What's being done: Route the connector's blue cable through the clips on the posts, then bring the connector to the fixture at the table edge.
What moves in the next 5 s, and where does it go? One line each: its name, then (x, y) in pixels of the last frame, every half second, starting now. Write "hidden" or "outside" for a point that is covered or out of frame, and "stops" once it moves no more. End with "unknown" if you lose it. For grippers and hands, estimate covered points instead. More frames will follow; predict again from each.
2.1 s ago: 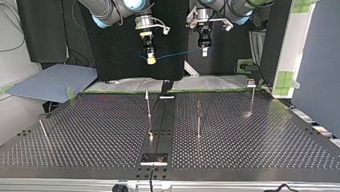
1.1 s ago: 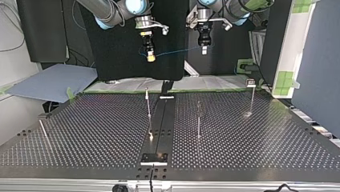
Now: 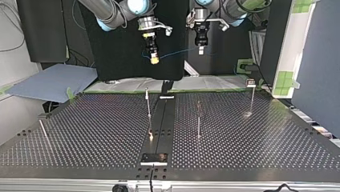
blue cable: (182, 51) (182, 57) (182, 66) (181, 74) (181, 81) (182, 88) (181, 93) (181, 98) (180, 101) stops
small orange connector: (157, 58) (154, 63) (149, 70) (146, 78) (142, 83) (141, 89) (139, 93) (137, 95) (134, 96) (132, 97) (129, 98)
robot's left gripper: (201, 54) (204, 62) (209, 70) (210, 78) (213, 86) (218, 93) (220, 99) (218, 107) (220, 111) (219, 114) (221, 118)
robot's right gripper: (155, 60) (152, 64) (146, 74) (143, 81) (141, 88) (139, 95) (138, 97) (134, 100) (133, 101) (131, 102) (126, 104)

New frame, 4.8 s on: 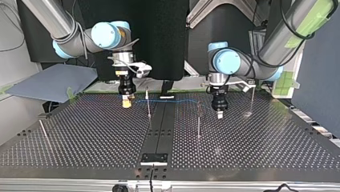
robot's left gripper: (220, 117) (222, 120) (222, 120) (221, 119) (217, 112) (210, 104) (210, 94) (206, 94) (208, 92) (204, 94) (190, 95)
robot's right gripper: (129, 103) (123, 105) (123, 105) (125, 105) stops

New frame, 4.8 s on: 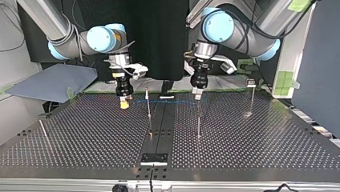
blue cable: (176, 102) (176, 102) (176, 102) (176, 102) (177, 102) (177, 102) (176, 102) (176, 98) (175, 92) (174, 88) (173, 86)
small orange connector: (129, 98) (129, 98) (130, 98) (130, 98) (131, 98) (131, 98) (130, 98) (128, 94) (125, 88) (120, 83) (119, 80)
robot's left gripper: (196, 96) (181, 97) (182, 101) (182, 104) (184, 108) (187, 109) (187, 109) (179, 104) (173, 95) (173, 89) (172, 86)
robot's right gripper: (127, 104) (127, 104) (127, 103) (128, 103) (128, 103) (129, 103) (128, 103) (127, 99) (124, 90) (120, 85) (115, 80)

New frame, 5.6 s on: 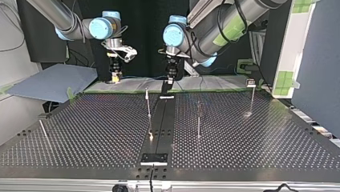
blue cable: (172, 84) (172, 83) (171, 84) (168, 86) (167, 88) (167, 90) (166, 91) (165, 93) (165, 94) (165, 95) (164, 97)
small orange connector: (118, 77) (119, 78) (116, 81) (112, 82) (109, 83) (108, 84) (107, 85) (107, 86) (106, 86) (106, 87) (105, 90)
robot's left gripper: (170, 83) (168, 82) (166, 82) (163, 86) (162, 87) (160, 90) (160, 90) (159, 92) (161, 95) (162, 95) (162, 101)
robot's right gripper: (117, 78) (118, 78) (115, 82) (110, 83) (108, 85) (107, 86) (106, 87) (105, 87) (105, 87) (104, 88) (103, 92)

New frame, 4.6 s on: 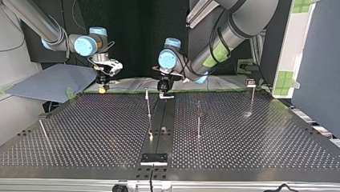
robot's left gripper: (161, 96) (162, 102) (163, 106) (164, 102) (159, 97) (157, 91) (157, 90) (154, 85) (152, 83) (152, 83) (152, 80)

